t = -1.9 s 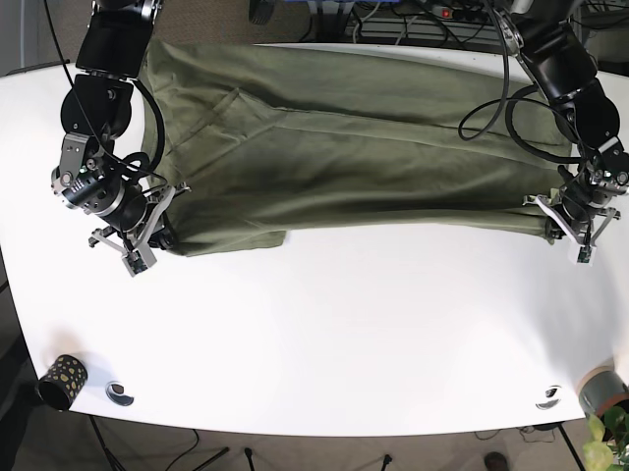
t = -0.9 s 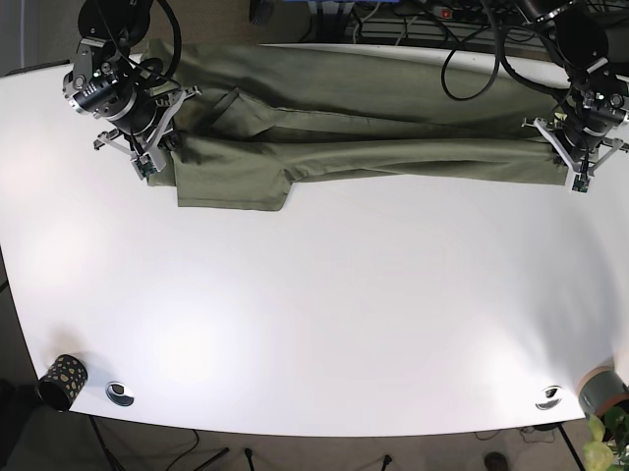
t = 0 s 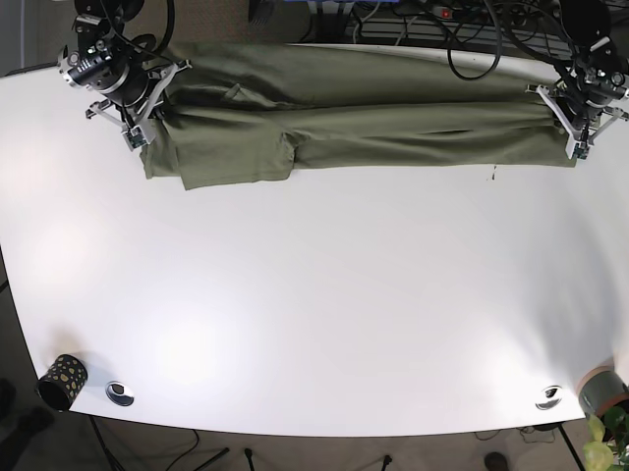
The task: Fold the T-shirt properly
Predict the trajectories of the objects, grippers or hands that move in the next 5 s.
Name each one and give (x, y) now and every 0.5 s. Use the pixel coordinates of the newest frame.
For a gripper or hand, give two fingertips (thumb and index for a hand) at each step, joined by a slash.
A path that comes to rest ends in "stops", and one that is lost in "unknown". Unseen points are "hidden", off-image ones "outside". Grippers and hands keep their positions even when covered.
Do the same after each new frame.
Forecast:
olive green T-shirt: (342, 112) (341, 112) (340, 113) (339, 113) (339, 114) (339, 114) (337, 117) (335, 118) (334, 120) (333, 139) (332, 169)
robot's left gripper: (566, 129)/(562, 128) (580, 142)/(542, 129) (554, 149)/(517, 135) (556, 147)/(520, 134) (556, 146)/(520, 134) (551, 149)/(515, 137) (548, 150)/(513, 139) (549, 155)/(514, 142) (548, 159)/(513, 147) (549, 157)/(513, 146) (551, 179)/(509, 167)
robot's right gripper: (162, 114)/(161, 115) (178, 112)/(134, 125) (200, 169)/(156, 182) (208, 183)/(166, 194) (191, 185)/(186, 187) (188, 183)/(187, 183) (161, 143)/(160, 143) (148, 116)/(147, 116) (187, 126)/(153, 133) (234, 119)/(206, 125) (211, 180)/(183, 185)

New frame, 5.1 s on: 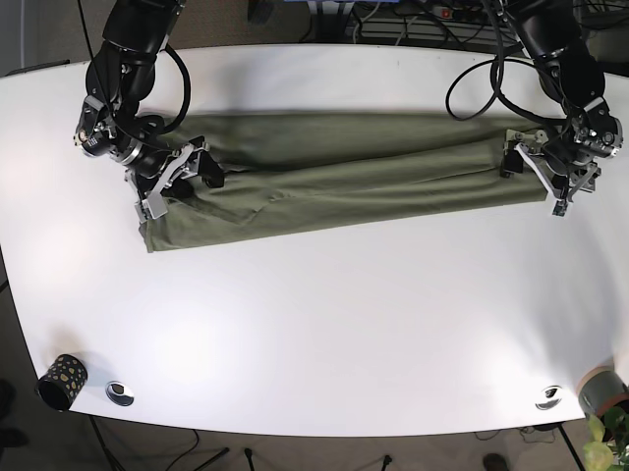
olive green T-shirt: (332, 175) (333, 175) (333, 176) (332, 176) (318, 177) (294, 179) (291, 180) (290, 179) (290, 179) stops
robot's left gripper: (554, 180)/(508, 168) (589, 174)/(545, 172) (570, 155)/(533, 158) (532, 155)/(529, 155) (497, 179)/(493, 177) (406, 202)/(403, 200) (377, 197)/(370, 192) (357, 204)/(333, 185) (350, 230)/(316, 196) (409, 200)/(375, 170) (431, 176)/(427, 173)
robot's right gripper: (210, 181)/(182, 186) (210, 183)/(181, 188) (210, 184)/(181, 188) (210, 184)/(181, 188) (210, 184)/(181, 188) (211, 185)/(182, 189) (213, 186)/(184, 190) (213, 187)/(184, 190) (214, 187)/(185, 190) (215, 193)/(185, 198) (152, 218)/(124, 216)

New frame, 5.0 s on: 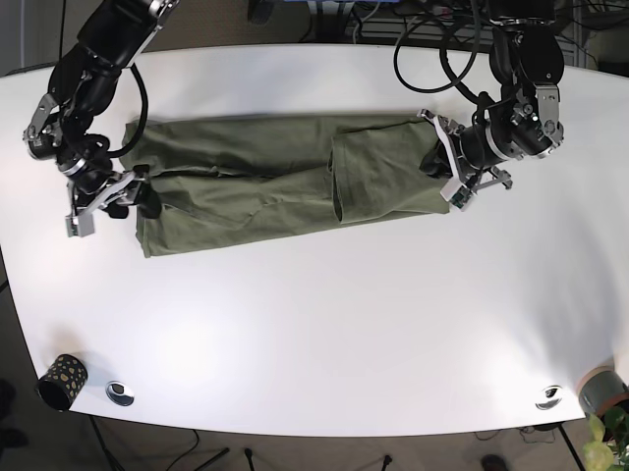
olive green T-shirt: (285, 179) (286, 179) (287, 179) (288, 178) (293, 178) (260, 201) (252, 207) (265, 205) (278, 203) (287, 201) (289, 201)
robot's left gripper: (431, 176)/(427, 173) (424, 170)/(423, 169) (438, 183)/(437, 182) (438, 178)/(437, 177) (432, 183)/(432, 182) (373, 187)/(372, 186) (324, 182)/(323, 182) (324, 183)/(323, 182) (324, 183)/(323, 182) (331, 189)/(330, 188) (371, 223)/(370, 222)
robot's right gripper: (152, 218)/(124, 216) (131, 209)/(110, 200) (175, 201)/(154, 195) (186, 195)/(164, 191) (187, 191)/(183, 190) (167, 218)/(163, 219) (208, 226)/(203, 229) (259, 229)/(254, 232) (283, 222)/(260, 237) (298, 216)/(269, 238) (269, 200)/(241, 216)

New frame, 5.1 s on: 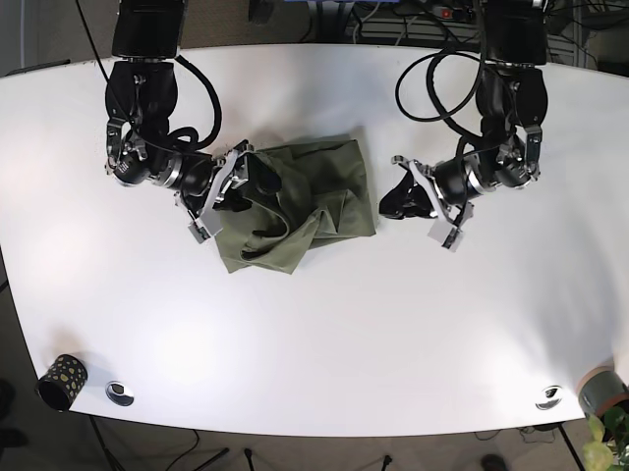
olive green T-shirt: (289, 201) (289, 202) (296, 198) (298, 197) (298, 199) (299, 201) (300, 201) (300, 201) (300, 201) (321, 210) (352, 219)
robot's left gripper: (384, 218)/(383, 218) (440, 214)/(439, 214) (445, 205)/(444, 205) (445, 205)/(443, 204) (444, 199)/(443, 198) (444, 188)/(443, 187) (423, 192)/(422, 191) (336, 187)/(335, 186) (326, 175)/(325, 174) (375, 203)/(374, 202) (420, 242)/(420, 241)
robot's right gripper: (271, 191)/(244, 206) (329, 155)/(305, 177) (350, 163)/(325, 188) (268, 185)/(240, 205) (327, 178)/(302, 199) (392, 221)/(369, 243) (339, 216)/(314, 241) (236, 267)/(228, 270) (249, 258)/(240, 262) (244, 230)/(236, 234) (250, 198)/(241, 202)

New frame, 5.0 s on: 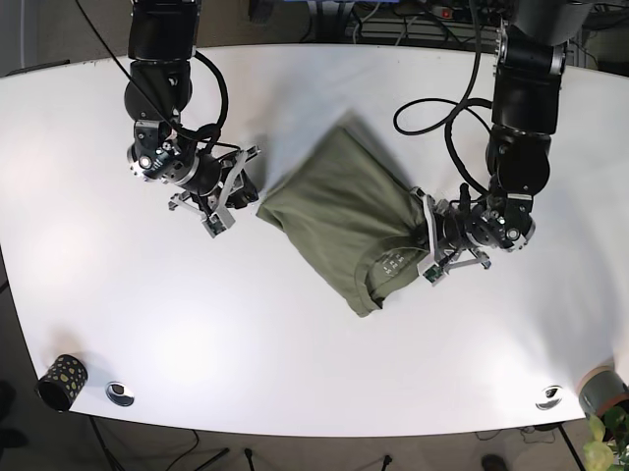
olive green T-shirt: (352, 219) (370, 225) (366, 227) (379, 223) (413, 206) (413, 204) (416, 209) (504, 193) (592, 178) (626, 172) (625, 173)
robot's left gripper: (420, 242)/(420, 241) (431, 274)/(430, 273) (439, 251)/(438, 250) (431, 255)/(430, 254) (426, 260)/(425, 260) (423, 248)/(400, 240) (425, 220)/(405, 212) (535, 223)/(516, 219) (625, 193)/(607, 188) outside (604, 261)/(584, 255)
robot's right gripper: (250, 198)/(241, 202) (307, 186)/(299, 193) (270, 238)/(261, 244) (306, 207)/(299, 213) (376, 143)/(370, 152) (346, 170)/(339, 178) (324, 179)/(316, 186) (323, 181)/(316, 188) (320, 188)/(312, 195) (314, 191)/(306, 198) (280, 229)/(271, 235)

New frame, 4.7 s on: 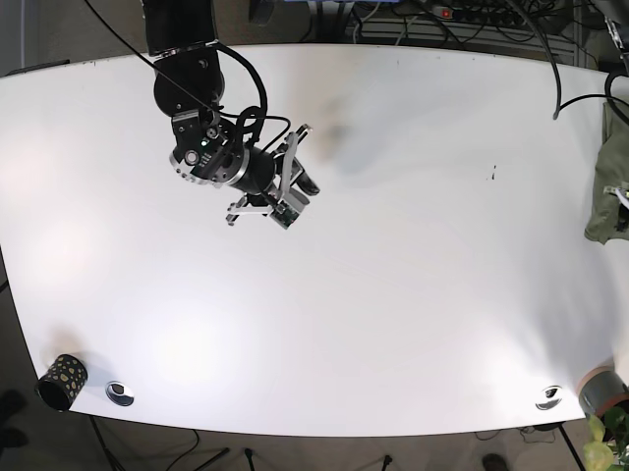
black T-shirt: hidden hidden hidden hidden hidden hidden (395, 457) (440, 457) (311, 309) (316, 304) (329, 317)
hand on the left: outside outside outside outside outside outside outside outside (171, 379)/(159, 375) (163, 390)/(152, 386) (201, 316)/(197, 292)
hand on the right: outside outside outside outside outside outside outside outside (355, 358)/(374, 326) (430, 380)/(458, 353) (448, 310)/(465, 283)
robot's left gripper: outside/(618, 222) (572, 271)/(550, 267) (502, 216)/(478, 212) (473, 120)/(447, 116) (470, 45)/(444, 40) outside outside outside outside outside outside
robot's right gripper: (308, 195)/(301, 202) (259, 246)/(249, 252) (188, 223)/(177, 226) (161, 139)/(151, 142) (189, 48)/(178, 52) outside outside outside (226, 3)/(218, 4) stops

